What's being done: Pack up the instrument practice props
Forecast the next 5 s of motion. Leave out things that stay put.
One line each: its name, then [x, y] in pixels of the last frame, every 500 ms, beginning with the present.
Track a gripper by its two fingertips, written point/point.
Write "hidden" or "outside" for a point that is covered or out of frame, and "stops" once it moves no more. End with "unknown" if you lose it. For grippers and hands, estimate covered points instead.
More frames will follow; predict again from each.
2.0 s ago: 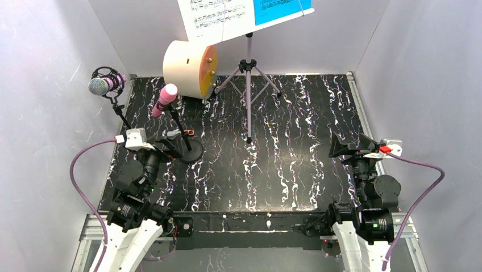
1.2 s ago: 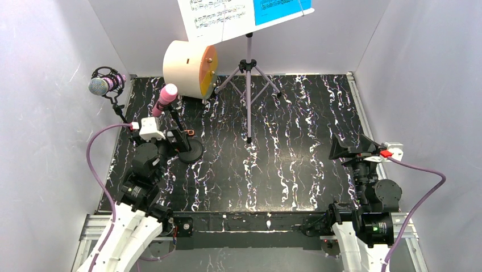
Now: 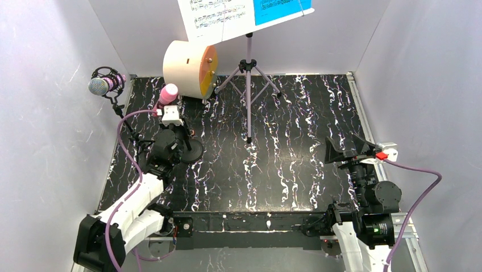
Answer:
pink microphone: [165, 100] [184, 92] [222, 97] [236, 105] [231, 110] [230, 110] [229, 110] [228, 110] stops
black round-base microphone stand: [185, 138] [202, 138] [234, 147] [242, 151] [236, 151] [235, 151] stops
robot's left gripper: [182, 117]/[186, 117] [202, 114]/[203, 115] [241, 125]/[242, 126] [248, 130]/[249, 131] [240, 129]/[242, 129] [238, 129]/[239, 129] stops
robot's right gripper: [326, 136]/[351, 134] [316, 136]/[338, 133] [294, 147]/[309, 140] [273, 153]/[281, 151] [248, 150]/[256, 153] [242, 144]/[246, 150] [238, 145]/[240, 150] [238, 146]/[238, 149] [236, 146]/[236, 147] [236, 148]/[238, 145] [236, 148]/[237, 142]

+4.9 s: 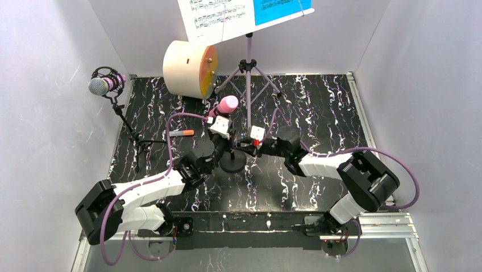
robot's right gripper: [236, 148]/[237, 143] [236, 148]/[236, 143] [236, 147]/[236, 144] [237, 159]/[241, 145] [241, 157]/[242, 145] [240, 150]/[240, 145] [239, 149]/[239, 145] [240, 149]/[239, 147] [240, 149]/[239, 147] [240, 156]/[241, 147] [243, 161]/[255, 143]

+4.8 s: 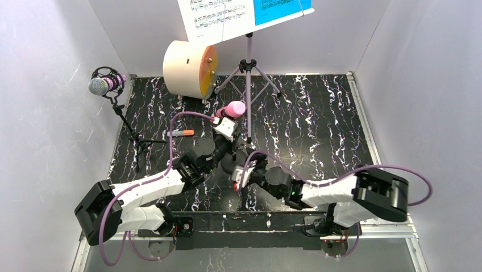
robot's right gripper: [240, 165]/[246, 148] [248, 153]/[262, 142] [241, 150]/[247, 150] [240, 146]/[243, 147] [240, 146]/[242, 148] [240, 147]/[241, 148] [239, 148]/[240, 146] [236, 150]/[237, 146] [238, 151]/[238, 149] [238, 151]/[238, 149] [231, 168]/[234, 153]

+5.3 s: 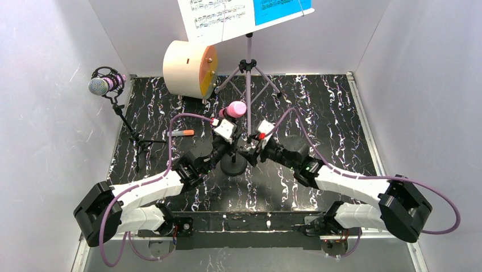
robot's right gripper: [238, 153]/[248, 137] [244, 146]/[250, 145] [241, 148]/[243, 149] [240, 147]/[241, 148] [239, 149]/[240, 148] [238, 151]/[239, 148] [237, 153]/[237, 150] [238, 153]/[236, 152] [236, 165]/[235, 153] [243, 158]/[254, 140] [244, 148]/[253, 143]

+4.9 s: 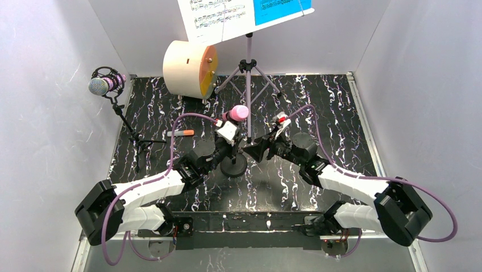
pink microphone: [236, 114] [237, 115] [235, 121] [233, 126] [234, 129] [234, 130] [237, 135] [240, 141] stops
black round-base microphone stand: [233, 155] [234, 156] [234, 158] [234, 160] [234, 161] [235, 162] [239, 165] stops
robot's left gripper: [242, 137]/[244, 137] [243, 138]/[244, 138] [241, 142]/[242, 143] [241, 145]/[242, 146] [243, 146]/[244, 147] [241, 146]/[245, 149] [233, 145]/[244, 154] [230, 150]/[241, 160] [232, 150]/[243, 159] [236, 148]/[247, 156] [238, 145]/[249, 153]
robot's right gripper: [244, 149]/[254, 140] [242, 150]/[248, 149] [243, 149]/[248, 147] [246, 147]/[252, 142] [229, 143]/[238, 132] [230, 137]/[232, 134] [231, 141]/[234, 137] [235, 149]/[238, 144] [239, 158]/[251, 143] [246, 152]/[259, 136] [238, 141]/[251, 128]

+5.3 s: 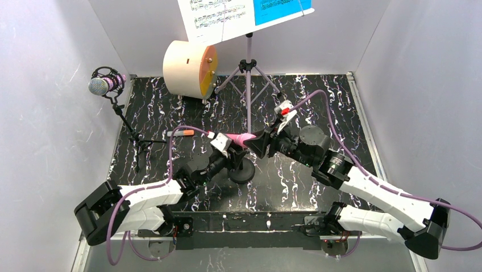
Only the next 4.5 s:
pink microphone: [239, 140] [238, 140] [234, 139] [232, 141] [232, 142] [231, 141] [228, 138] [230, 140] [234, 144] [236, 146]
black round-base microphone stand: [240, 165] [237, 162] [231, 161] [230, 161] [230, 161] [229, 160] [227, 159] stops
robot's left gripper: [241, 147]/[246, 150] [239, 144]/[243, 146] [233, 141]/[237, 143] [231, 143]/[235, 145] [231, 143]/[235, 145] [229, 142]/[233, 144] [225, 140]/[229, 141] stops
robot's right gripper: [244, 141]/[252, 134] [249, 148]/[257, 142] [249, 161]/[256, 154] [237, 155]/[252, 142] [229, 158]/[242, 146] [232, 158]/[239, 151] [230, 156]/[237, 149] [234, 157]/[240, 149] [239, 161]/[244, 153] [242, 164]/[247, 156]

